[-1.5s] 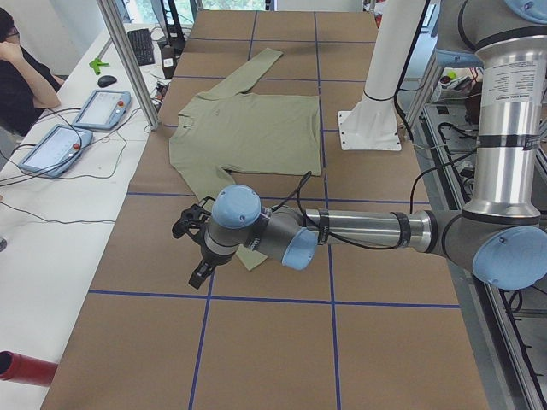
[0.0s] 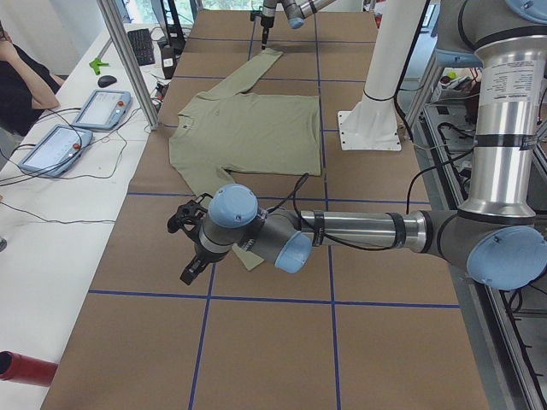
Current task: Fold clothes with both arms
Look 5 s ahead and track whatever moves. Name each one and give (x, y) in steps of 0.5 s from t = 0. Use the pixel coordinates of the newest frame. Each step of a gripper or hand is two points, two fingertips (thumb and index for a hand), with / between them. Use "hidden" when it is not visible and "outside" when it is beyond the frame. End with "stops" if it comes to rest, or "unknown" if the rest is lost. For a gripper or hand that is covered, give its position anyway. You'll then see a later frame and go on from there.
dark-framed eyeglasses: (2, 32) (2, 34) (2, 34) (2, 34) (6, 43) (13, 41) (20, 39) (27, 36) stops
hand on the left: (3, 41)/(0, 33) (4, 43)/(1, 34) (4, 44)/(1, 35) (4, 44)/(1, 35) (7, 51)/(0, 45) (26, 59)/(23, 55) (47, 66)/(47, 65) (68, 73)/(72, 75) stops
robot's left gripper: (190, 278)/(212, 253) (190, 279)/(212, 254) (190, 280)/(213, 255) (191, 280)/(213, 255) (191, 280)/(213, 255) (191, 281)/(213, 256) (192, 283)/(214, 258) (194, 286)/(215, 261) (195, 288)/(216, 262) (196, 291)/(217, 265) (198, 296)/(218, 269)
robot's right gripper: (263, 49)/(264, 44) (265, 51)/(265, 46) (266, 50)/(267, 47) (265, 49)/(265, 49) (263, 46)/(263, 46) (254, 33)/(254, 33) (239, 37)/(240, 36) (210, 50)/(211, 49) (206, 83)/(206, 82) (215, 100)/(216, 99) (218, 112)/(218, 111)

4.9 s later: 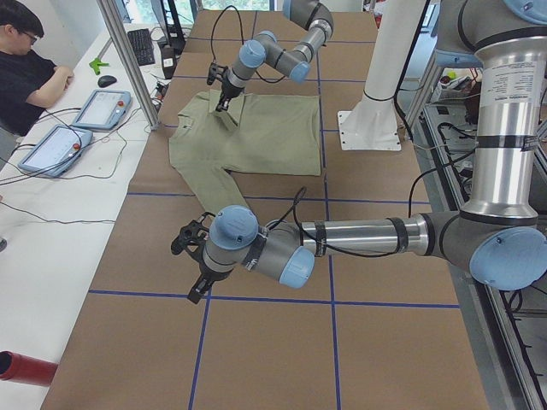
dark-framed eyeglasses: (29, 37) (29, 37) (30, 37) (30, 37) (30, 37) (30, 37) (30, 37) (30, 37) (32, 38) (34, 39) (42, 37)
hand on the left: (68, 74)/(72, 79) (68, 75)/(72, 79) (68, 75)/(72, 79) (68, 75)/(73, 79) (68, 75)/(73, 79) (69, 75)/(73, 79) (69, 74)/(74, 79) (66, 71)/(70, 75) (49, 56)/(53, 56) (32, 41)/(36, 38) (42, 39)/(48, 37)
hand on the right: (65, 82)/(67, 87) (65, 82)/(67, 87) (65, 82)/(67, 87) (65, 82)/(67, 87) (65, 82)/(68, 87) (66, 81)/(68, 86) (66, 81)/(68, 86) (64, 78)/(67, 82) (55, 62)/(57, 62) (45, 47)/(48, 42) outside
robot's left gripper: (197, 295)/(218, 269) (200, 295)/(220, 268) (199, 292)/(219, 265) (184, 275)/(206, 250) (208, 274)/(224, 248) (232, 274)/(240, 248) (245, 274)/(249, 250) (249, 270)/(252, 251) (247, 272)/(249, 254) (247, 271)/(249, 257) (248, 267)/(248, 261)
robot's right gripper: (217, 110)/(217, 109) (216, 116)/(216, 115) (211, 121)/(214, 108) (208, 105)/(212, 91) (212, 72)/(214, 61) (224, 49)/(223, 40) (227, 45)/(226, 36) stops

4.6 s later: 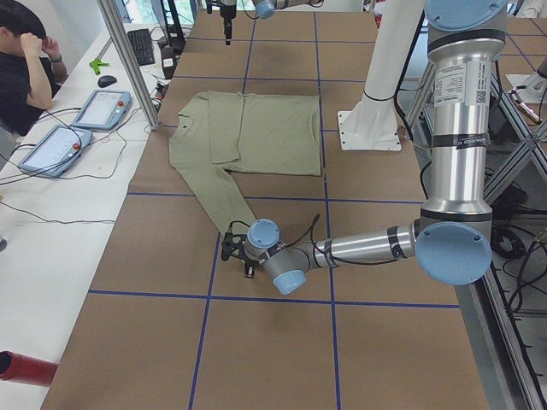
olive green long-sleeve shirt: (238, 146) (238, 146) (239, 145) (240, 144) (241, 141) (243, 138) (245, 135) stops
dark-framed eyeglasses: (34, 39) (45, 36) (52, 33) stops
hand on the left: (27, 37)/(32, 33) (47, 40)/(53, 39) (58, 42)/(66, 42) stops
hand on the right: (43, 43)/(45, 37) outside outside outside (33, 56)/(31, 49) (34, 56)/(32, 49) (34, 56)/(34, 49) (49, 61)/(53, 59) (61, 66)/(70, 66) (60, 57)/(68, 56) (59, 49)/(65, 45)
robot's left gripper: (247, 270)/(249, 258) (248, 264)/(248, 263) (247, 244)/(247, 244) (227, 196)/(227, 196) (215, 140)/(215, 139) (210, 98)/(210, 97) (221, 91)/(221, 91) (233, 94)/(233, 93) (244, 91)/(244, 91) (241, 93)/(243, 87) (233, 107)/(237, 91)

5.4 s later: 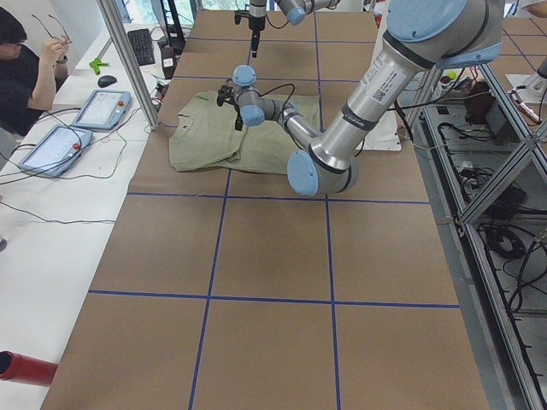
hand on the left: (55, 40)/(62, 38) (57, 42)/(71, 46) stops
hand on the right: (58, 42)/(63, 36) (42, 51)/(41, 45) (35, 53)/(32, 47) (33, 53)/(29, 46) (37, 54)/(34, 49) (47, 58)/(49, 56) (57, 63)/(63, 63) (62, 64)/(71, 65) (62, 62)/(70, 63) (59, 55)/(66, 54) (55, 45)/(61, 40)
robot's left gripper: (239, 129)/(245, 113) (260, 149)/(266, 130) (289, 166)/(291, 146) (309, 175)/(309, 157) (314, 176)/(314, 159) (316, 175)/(315, 162) (317, 175)/(317, 163) (317, 167)/(317, 166) (316, 155)/(316, 154) (313, 148)/(313, 147) (312, 145)/(312, 144)
robot's right gripper: (253, 57)/(255, 49) (287, 73)/(290, 66) (305, 80)/(307, 74) (306, 81)/(309, 75) (306, 81)/(309, 75) (306, 81)/(309, 75) (306, 81)/(309, 75) (306, 81)/(309, 76) (307, 81)/(314, 76) (310, 86)/(319, 82) (309, 95)/(318, 92)

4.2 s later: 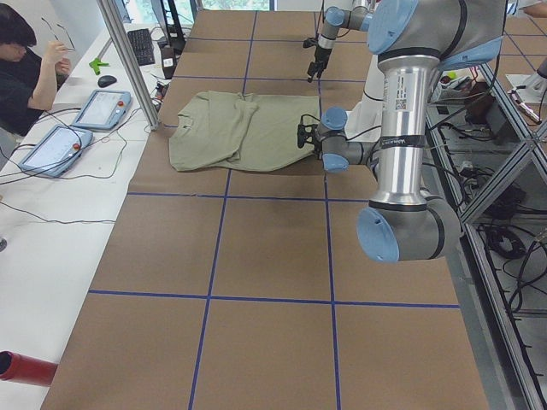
olive green long-sleeve shirt: (243, 132) (242, 131) (241, 131) (241, 131) (241, 130) (242, 129) (253, 128) (267, 128) (260, 129) (253, 131) (250, 132)
hand on the right: (62, 61)/(69, 61) (57, 51)/(64, 48) (53, 40)/(59, 34) (49, 32)/(54, 23) (48, 30)/(50, 22) (47, 30)/(49, 22) (40, 38)/(38, 30) (30, 50)/(24, 42) (32, 50)/(26, 43) stops
robot's left gripper: (315, 152)/(315, 151) (313, 146)/(313, 145) (312, 144)/(312, 143) (312, 144)/(312, 143) (312, 145)/(312, 144) (313, 144)/(313, 143) (331, 121)/(331, 119) (324, 101)/(324, 100) (263, 118)/(263, 117) (227, 140)/(227, 139) (217, 164)/(218, 163)
robot's right gripper: (309, 82)/(317, 78) (310, 90)/(318, 87) (309, 97)/(317, 93) (310, 99)/(317, 95) (313, 99)/(315, 98) (314, 93)/(314, 93) (325, 65)/(325, 65) (317, 49)/(318, 49) (277, 55)/(277, 55) (241, 68)/(241, 67) (224, 87)/(225, 87)

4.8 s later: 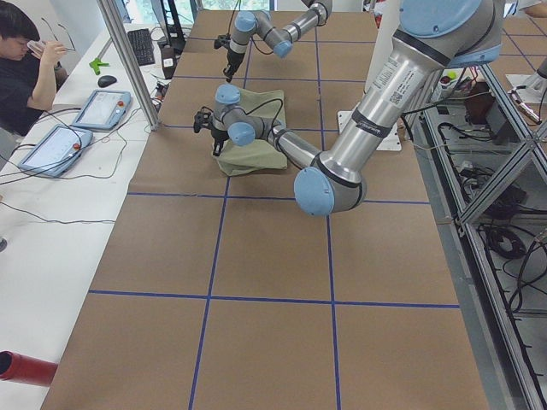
olive green long-sleeve shirt: (250, 132) (250, 132) (250, 132) (250, 132) (250, 132) (250, 132) (250, 132) (250, 132) (250, 132) (244, 144) (237, 158)
dark-framed eyeglasses: (60, 36) (60, 36) (60, 36) (61, 36) (62, 38) (63, 40) (56, 40) (44, 39) (31, 37) stops
hand on the left: (56, 44)/(67, 49) (57, 44)/(69, 49) (57, 43)/(71, 50) (57, 43)/(73, 50) (59, 43)/(73, 51) (61, 43)/(73, 53) (54, 42)/(63, 48) (41, 39)/(46, 40) (28, 36)/(29, 31) (42, 52)/(45, 51) (62, 72)/(68, 75)
hand on the right: (34, 51)/(29, 44) (35, 50)/(30, 43) (35, 50)/(31, 42) (36, 49)/(32, 41) (46, 63)/(46, 61) (57, 77)/(60, 81) (62, 83)/(67, 90) (62, 84)/(68, 91) stops
robot's left gripper: (217, 155)/(217, 154) (221, 166)/(221, 165) (221, 167)/(222, 164) (230, 168)/(235, 152) (258, 173)/(263, 154) (277, 173)/(279, 155) (282, 173)/(284, 157) (283, 168)/(284, 163) (283, 166)/(283, 165) (256, 180)/(257, 179) (203, 201)/(204, 200)
robot's right gripper: (228, 80)/(229, 80) (224, 89)/(224, 89) stops

